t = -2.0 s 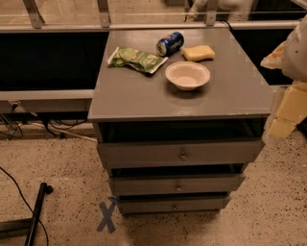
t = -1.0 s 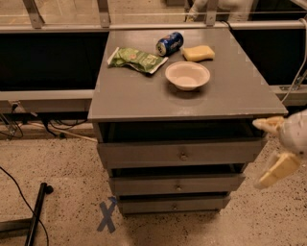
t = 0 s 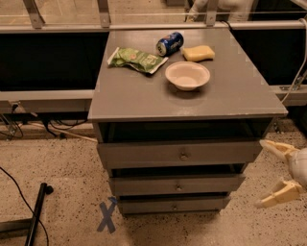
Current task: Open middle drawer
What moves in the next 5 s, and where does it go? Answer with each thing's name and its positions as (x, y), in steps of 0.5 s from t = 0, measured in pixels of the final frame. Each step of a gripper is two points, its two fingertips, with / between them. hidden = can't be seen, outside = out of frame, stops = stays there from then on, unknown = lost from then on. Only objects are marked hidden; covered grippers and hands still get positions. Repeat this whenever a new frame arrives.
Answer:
robot gripper: (260, 142)/(256, 206) (257, 149)/(252, 212) (254, 156)/(248, 218) (247, 164)/(244, 225) (231, 174)/(236, 232) (223, 176)/(228, 230) (214, 175)/(219, 225) (210, 171)/(211, 218) (208, 166)/(208, 210) (205, 169)/(205, 203) (203, 172)/(203, 199)

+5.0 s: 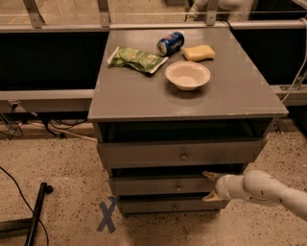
gray wooden drawer: (177, 182) (177, 182) (177, 182) (177, 182) (177, 182) (177, 182) (177, 182) (177, 182) (177, 185) (177, 191) (177, 190)
robot gripper: (203, 172)/(203, 199) (205, 183)/(206, 205) (211, 188)/(213, 213) (211, 181)/(215, 218) (208, 170)/(211, 219) (204, 166)/(206, 212) (200, 166)/(201, 203) (198, 173)/(199, 195) (201, 179)/(201, 199) (205, 190)/(207, 205) (206, 187)/(207, 207)

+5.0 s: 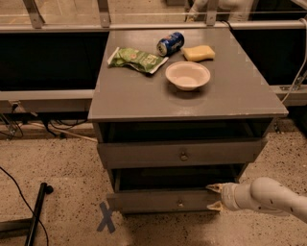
gray wooden drawer: (177, 190) (177, 189) (177, 189) (177, 189) (177, 189) (177, 189) (177, 189) (178, 193) (179, 199) (180, 203) (180, 203)
robot gripper: (206, 187)/(207, 207) (213, 180)/(216, 221) (212, 174)/(218, 225) (208, 174)/(216, 223) (205, 176)/(213, 221) (203, 179)/(209, 216) (203, 184)/(207, 210) (207, 190)/(211, 217) (215, 203)/(221, 228) (220, 209)/(226, 234) (219, 199)/(225, 226)

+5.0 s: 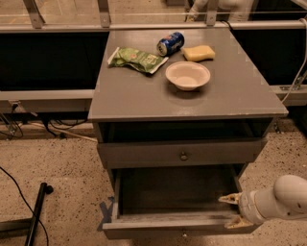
gray wooden drawer: (180, 203) (180, 203) (180, 203) (180, 203) (180, 203) (181, 204) (181, 208) (182, 210) stops
robot gripper: (219, 199)/(225, 226) (210, 195)/(213, 210) (201, 191)/(202, 195) (198, 197)/(199, 200) (196, 204)/(196, 208) (196, 212)/(197, 215) (200, 219)/(201, 222) (203, 224)/(204, 227) (205, 227)/(206, 230) stops

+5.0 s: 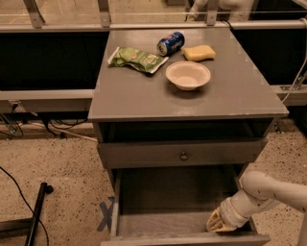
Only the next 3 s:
robot gripper: (207, 227)/(209, 230) (213, 216)/(213, 219) (216, 202)/(217, 205) (222, 197)/(222, 200) (220, 197)/(220, 200) (228, 188)/(224, 208) (250, 167)/(240, 221)

